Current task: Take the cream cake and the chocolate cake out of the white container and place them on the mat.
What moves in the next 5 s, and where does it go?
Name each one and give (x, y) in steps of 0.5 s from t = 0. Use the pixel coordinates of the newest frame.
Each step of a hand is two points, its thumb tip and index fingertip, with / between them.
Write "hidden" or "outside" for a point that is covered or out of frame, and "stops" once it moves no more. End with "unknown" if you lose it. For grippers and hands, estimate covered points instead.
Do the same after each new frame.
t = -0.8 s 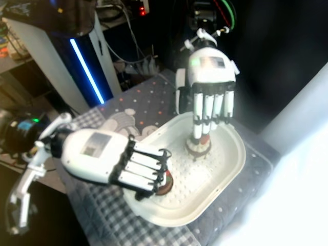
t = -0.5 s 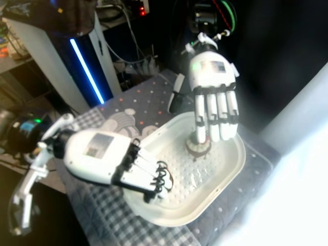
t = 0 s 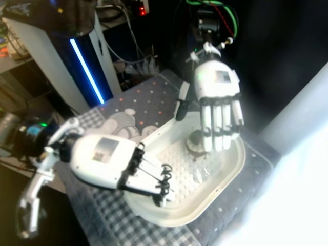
cream cake: (198, 145) (198, 145) (198, 144) (197, 143) (192, 125) (188, 106) (178, 92) (162, 89) (152, 93) (149, 96) (149, 96)
chocolate cake: hidden hidden hidden hidden hidden hidden (132, 133) (116, 128) (115, 123) stops
left robot hand: (145, 178)/(170, 186) (149, 181)/(177, 183) (151, 183)/(177, 181) (153, 183)/(171, 179) (143, 165)/(162, 159) (134, 147)/(153, 138) (120, 134)/(138, 125) (106, 128)/(122, 121) (104, 122)/(121, 118) (100, 120)/(121, 117) (95, 118)/(119, 116)
right robot hand: (179, 119)/(208, 150) (180, 126)/(209, 158) (184, 132)/(206, 158) (189, 138)/(202, 154) (185, 119)/(198, 135) (182, 99)/(194, 117) (173, 85)/(183, 103) (158, 82)/(166, 99) (146, 84)/(158, 105) (142, 87)/(161, 112) (145, 87)/(172, 110)

